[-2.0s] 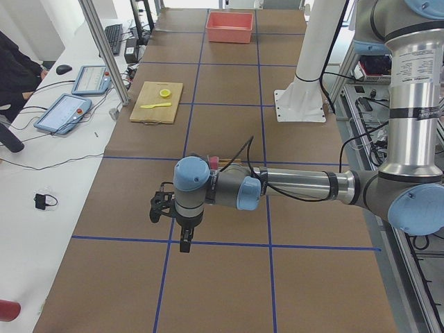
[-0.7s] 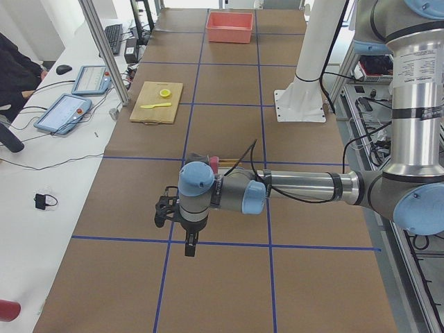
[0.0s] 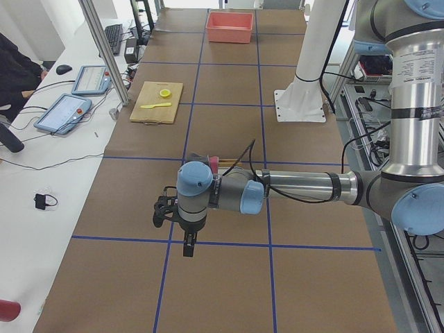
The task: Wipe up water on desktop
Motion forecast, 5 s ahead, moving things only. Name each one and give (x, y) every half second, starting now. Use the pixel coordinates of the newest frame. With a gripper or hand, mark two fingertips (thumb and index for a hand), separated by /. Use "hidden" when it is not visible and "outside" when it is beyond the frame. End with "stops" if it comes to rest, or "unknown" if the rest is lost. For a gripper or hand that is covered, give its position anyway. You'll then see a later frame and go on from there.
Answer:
robot's left gripper: (189, 252)/(194, 227) (189, 252)/(193, 226) (189, 252)/(193, 227) (189, 252)/(193, 227) (178, 238)/(185, 214) (169, 201)/(175, 179) (181, 179)/(181, 159) (193, 172)/(192, 153) (197, 171)/(196, 154) (199, 168)/(198, 157) (199, 168)/(199, 158)
robot's right gripper: (227, 4)/outside (227, 4)/outside (227, 3)/outside (227, 3)/outside (224, 2)/outside (218, 3)/outside stops

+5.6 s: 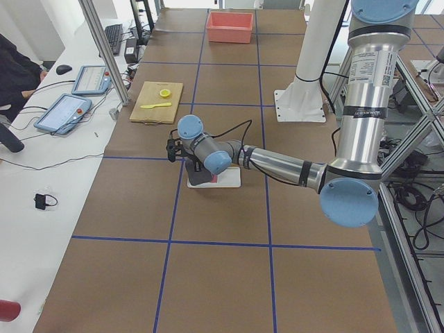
grey and pink cloth: (201, 170) (201, 170) (198, 165) (195, 160) (193, 144) (192, 127) (194, 111) (202, 100) (210, 88) (220, 84) (224, 83)
robot's left gripper: (199, 168)/(199, 159) (199, 164)/(199, 163) (202, 159)/(202, 158) (195, 151)/(195, 151) (181, 131)/(181, 130) (179, 114)/(179, 113) (194, 98)/(194, 98) (203, 87)/(203, 87) (210, 78)/(209, 77) (219, 76)/(218, 75) (224, 73)/(224, 72)
robot's right gripper: (217, 5)/(217, 0) (217, 5)/(217, 0) (217, 5)/(217, 1) (215, 5)/(215, 1) (210, 12)/(205, 8) (204, 26)/(197, 23) (211, 42)/(201, 41) (224, 61)/(212, 58) (233, 68)/(220, 65) stops

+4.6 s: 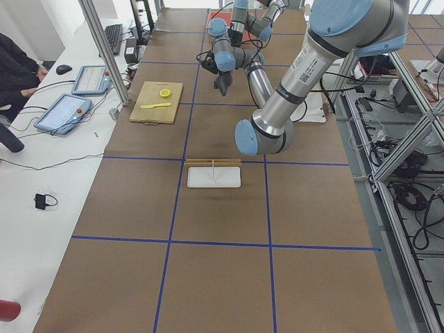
grey and pink cloth: (223, 83) (224, 83) (226, 83) (227, 82) (228, 82) (226, 77) (224, 72) (222, 66) (218, 56) (215, 47) (223, 57)
robot's left gripper: (221, 75)/(221, 74) (225, 73)/(224, 73) (224, 75)/(224, 75) (226, 74)/(226, 74) (227, 74)/(227, 74) (228, 74)/(227, 74) (220, 74)/(209, 67) (204, 86)/(192, 72) (190, 109)/(183, 94) (184, 128)/(181, 112) (180, 140)/(179, 124)
robot's right gripper: (235, 69)/(222, 67) (235, 69)/(222, 67) (234, 70)/(223, 68) (231, 70)/(226, 70) (230, 70)/(226, 69) (228, 70)/(228, 70) (226, 65)/(225, 64) (220, 53)/(220, 53) (215, 42)/(215, 42) (211, 39)/(211, 39) (221, 54)/(221, 53)

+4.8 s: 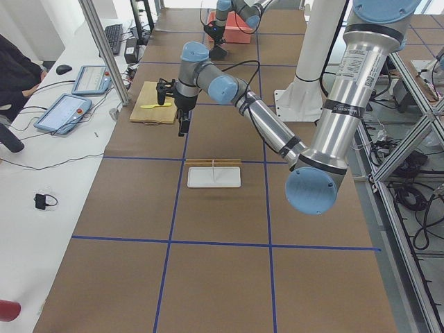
grey and pink cloth: (218, 53) (230, 63) (243, 72) (241, 71) (234, 67) (227, 64) (220, 62) (224, 61) (237, 61) (242, 61) (238, 59)
robot's left gripper: (181, 136)/(179, 120) (179, 142)/(179, 126) (177, 142)/(177, 126) (177, 145)/(176, 129) (180, 155)/(179, 139) (183, 184)/(188, 167) (192, 212)/(198, 193) (190, 221)/(197, 201) (189, 219)/(195, 200) stops
robot's right gripper: (216, 47)/(215, 47) (229, 63)/(229, 63) (244, 76)/(244, 75) (241, 73)/(241, 73) (229, 63)/(229, 62) (219, 53)/(219, 52) (214, 56)/(214, 56) (221, 65)/(220, 65) (238, 63)/(237, 62) (246, 61)/(246, 60) (231, 61)/(231, 61)

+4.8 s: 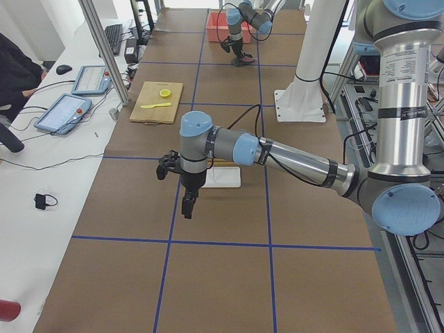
grey and pink cloth: (243, 61) (231, 55) (218, 50) (211, 36) (211, 14) (215, 8) (223, 17) (232, 27) stops
human hand on the left: (36, 88)/(33, 92) (36, 87)/(34, 92) (36, 86)/(34, 91) (32, 88)/(30, 94) (22, 93)/(21, 101) (16, 93)/(16, 102) (16, 88)/(17, 97) (15, 83)/(17, 91) (16, 74)/(19, 81) (16, 66)/(20, 70) (15, 69)/(17, 73)
human hand on the right: (46, 72)/(44, 78) (46, 72)/(46, 75) (45, 73)/(49, 72) (45, 73)/(51, 70) outside outside outside outside outside outside (21, 64)/(28, 67)
robot's left gripper: (188, 217)/(195, 198) (188, 217)/(195, 198) (189, 219)/(195, 199) (190, 219)/(196, 200) (190, 219)/(196, 199) (190, 218)/(197, 198) (191, 217)/(197, 197) (191, 217)/(197, 197) (191, 217)/(197, 198) (193, 226)/(198, 205) (206, 241)/(210, 217)
robot's right gripper: (240, 62)/(240, 62) (222, 57)/(222, 56) (213, 48)/(212, 48) (206, 28)/(206, 27) outside outside (226, 8)/(226, 8) (230, 13)/(228, 12) (221, 8)/(215, 3) outside outside

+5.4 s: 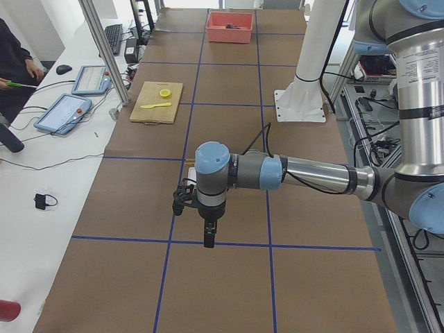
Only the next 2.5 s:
human hand on the left: (11, 82)/(10, 87) (25, 84)/(25, 89) (35, 85)/(35, 89) outside outside outside

